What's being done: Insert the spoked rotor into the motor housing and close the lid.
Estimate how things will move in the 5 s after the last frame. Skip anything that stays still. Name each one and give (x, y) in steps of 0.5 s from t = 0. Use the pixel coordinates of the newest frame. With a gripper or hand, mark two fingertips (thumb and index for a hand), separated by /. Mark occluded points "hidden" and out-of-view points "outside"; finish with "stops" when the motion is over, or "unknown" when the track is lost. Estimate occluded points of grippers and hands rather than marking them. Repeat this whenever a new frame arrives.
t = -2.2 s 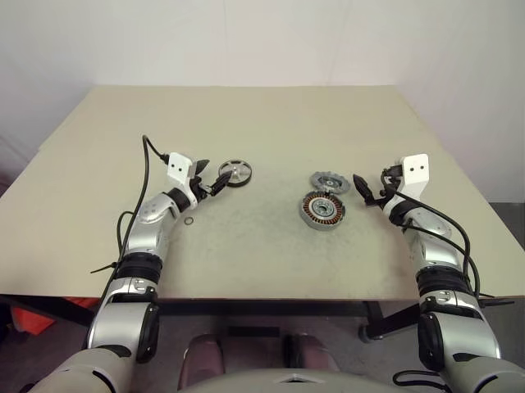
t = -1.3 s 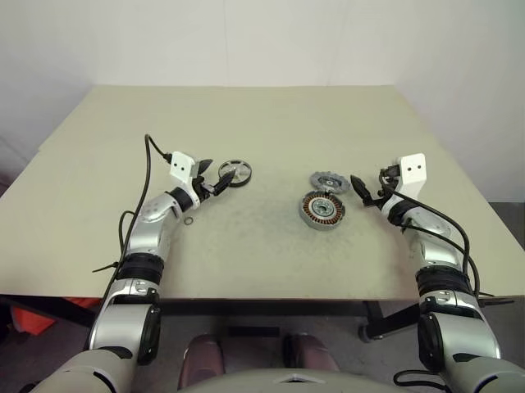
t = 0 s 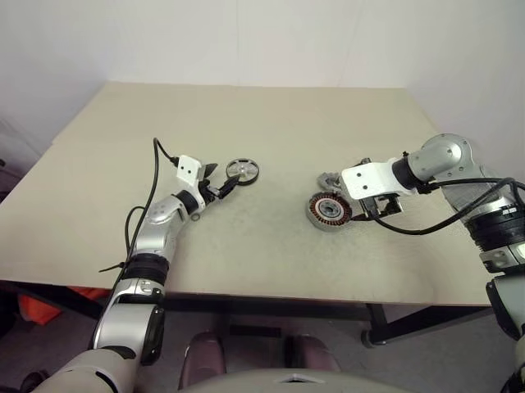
motor housing with copper coils: (330, 211) (330, 212) (330, 212) (331, 212) (328, 211) (314, 210) (296, 209) stops
grey motor lid: (337, 183) (338, 184) (338, 184) (338, 184) (335, 184) (321, 183) (304, 182) stops
left gripper: (218, 164)/(240, 175) (217, 164)/(239, 175) (216, 164)/(238, 176) (216, 164)/(238, 176) (215, 164)/(238, 176) (215, 165)/(237, 176) (214, 164)/(236, 175) (215, 168)/(235, 180) (211, 185)/(229, 203) (207, 205)/(221, 228) (197, 210)/(214, 231)
right gripper: (348, 219)/(351, 182) (345, 226)/(348, 188) (340, 231)/(344, 195) (338, 232)/(340, 198) (334, 230)/(335, 198) (320, 228)/(321, 197) (304, 229)/(307, 195) (297, 220)/(300, 187) (290, 198)/(299, 168) (283, 173)/(299, 147) (289, 172)/(305, 146)

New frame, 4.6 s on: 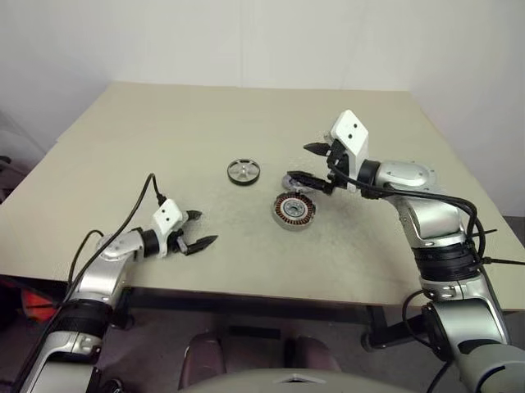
small metal ring: (196, 215) (196, 215) (196, 215) (196, 215) (196, 215) (195, 215) (197, 214) (210, 207) (223, 200) (260, 191) (292, 196)
left gripper: (203, 213)/(218, 236) (195, 209)/(213, 229) (191, 207)/(210, 226) (196, 210)/(209, 224) (193, 208)/(204, 218) (188, 206)/(201, 216) (196, 210)/(207, 219) (209, 203)/(217, 211) (221, 197)/(228, 202) (257, 188)/(262, 193) (290, 193)/(294, 200)
right gripper: (286, 173)/(303, 147) (289, 171)/(306, 146) (292, 170)/(308, 146) (294, 165)/(311, 141) (295, 162)/(313, 138) (296, 162)/(313, 138) (297, 161)/(314, 137) (297, 159)/(315, 136) (298, 157)/(316, 134) (307, 156)/(328, 135) (321, 156)/(345, 137)

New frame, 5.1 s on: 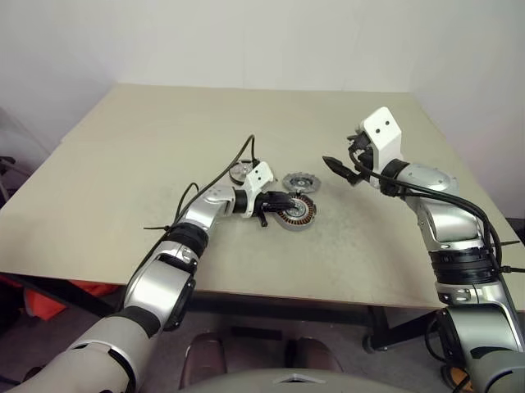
left gripper: (290, 197)/(295, 205) (295, 203)/(301, 210) (294, 197)/(301, 209) (284, 177)/(292, 189) (242, 178)/(251, 187) (226, 182)/(237, 189) (224, 183)/(234, 191) (222, 183)/(233, 190) stops
right gripper: (322, 156)/(346, 137) (323, 157)/(348, 138) (323, 157)/(349, 138) (321, 162)/(346, 142) (305, 199)/(322, 175) (293, 206)/(309, 187) (296, 200)/(302, 194) (299, 204)/(301, 201) (296, 207)/(299, 204) (293, 207)/(296, 204) (291, 208)/(293, 205)
human hand: outside (475, 166)/(466, 164) (481, 161)/(472, 159) (493, 152)/(484, 151) (501, 148)/(494, 147) (507, 149)/(500, 149) (509, 151)/(501, 150) (507, 150)/(499, 149) (504, 149)/(496, 148) stops

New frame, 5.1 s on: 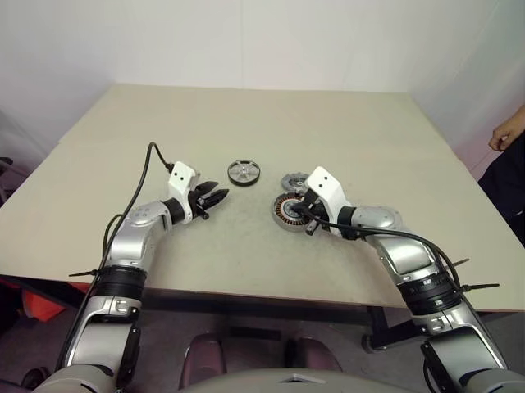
spoked rotor: (244, 173) (244, 173) (244, 173) (244, 173) (244, 173) (244, 173) (244, 173) (244, 173) (285, 190) (335, 211) (365, 224)
left gripper: (219, 183)/(230, 190) (218, 183)/(229, 191) (218, 183)/(229, 191) (217, 184)/(228, 191) (217, 184)/(227, 192) (216, 185)/(226, 192) (212, 183)/(222, 184) (239, 163)/(241, 169) (238, 164)/(240, 169) (236, 164)/(238, 169) (235, 172)/(240, 174)
right gripper: (290, 208)/(293, 205) (292, 204)/(294, 201) (287, 209)/(290, 205) (288, 208)/(290, 205) (289, 208)/(291, 205) (290, 208)/(292, 205) (291, 183)/(294, 179) (301, 174)/(304, 170) (305, 172)/(307, 169) (308, 171)/(310, 167) (310, 170)/(313, 166)
human hand: (501, 150)/(493, 148) (502, 151)/(494, 150) (500, 151)/(493, 150) (498, 151)/(490, 150) (496, 151)/(488, 151) (497, 151)/(489, 150) (499, 151)/(491, 151) (421, 122)/(404, 120) (354, 139)/(339, 136) (375, 154)/(360, 150) (489, 139)/(475, 136)

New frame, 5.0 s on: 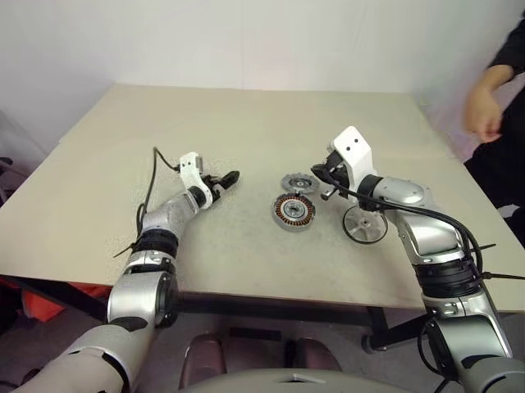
spoked rotor: (365, 224) (367, 224) (367, 224) (364, 223) (362, 222) (359, 222) (362, 225) (358, 219) (351, 212) (344, 205) (330, 199)
left gripper: (235, 172)/(240, 174) (213, 161)/(236, 175) (216, 169)/(238, 183) (218, 175)/(240, 190) (217, 179)/(239, 194) (217, 183)/(238, 199) stops
right gripper: (310, 170)/(313, 166) (322, 177)/(333, 167) (366, 183)/(386, 173) (403, 206)/(405, 204) (387, 226)/(389, 224) (395, 223)/(395, 221) (371, 226)/(370, 221) (360, 223)/(359, 219) (360, 210)/(362, 207) (361, 198)/(366, 195) (363, 190)/(371, 188)
human hand: (489, 139)/(475, 136) (511, 155)/(503, 151) (523, 157)/(518, 151) (521, 153)/(515, 149) (523, 155)/(517, 150) (523, 156)/(519, 151) (523, 155)/(520, 150) (523, 155)/(522, 150) (522, 155)/(516, 150) (519, 156)/(510, 152) (462, 145)/(445, 141)

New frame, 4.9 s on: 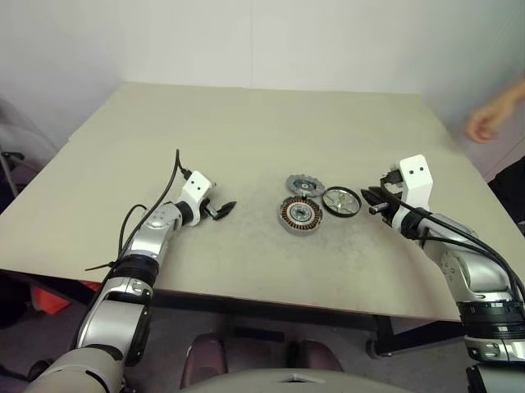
spoked rotor: (341, 201) (283, 191) (238, 188) (241, 189) (243, 189) (245, 189) (245, 189) (245, 187) (258, 179) (279, 187) (296, 203)
left gripper: (216, 185)/(236, 201) (215, 185)/(235, 201) (212, 184)/(233, 201) (206, 180)/(226, 193) (225, 181)/(233, 188) (239, 179)/(240, 185) (243, 182)/(242, 187) (244, 181)/(243, 186) (256, 173)/(255, 177) (276, 179)/(275, 183) (294, 193)/(294, 197)
right gripper: (361, 190)/(369, 188) (371, 192)/(380, 189) (378, 192)/(387, 190) (376, 190)/(385, 188) (376, 191)/(385, 188) (376, 191)/(385, 188) (376, 191)/(385, 188) (376, 190)/(385, 188) (381, 188)/(390, 186) (390, 194)/(400, 190) (393, 199)/(403, 195)
human hand: (488, 139)/(471, 137) (358, 167)/(344, 160) (261, 195)/(247, 184) (472, 160)/(458, 156) (521, 151)/(514, 147) outside (523, 154)/(521, 148) (523, 157)/(518, 152) stops

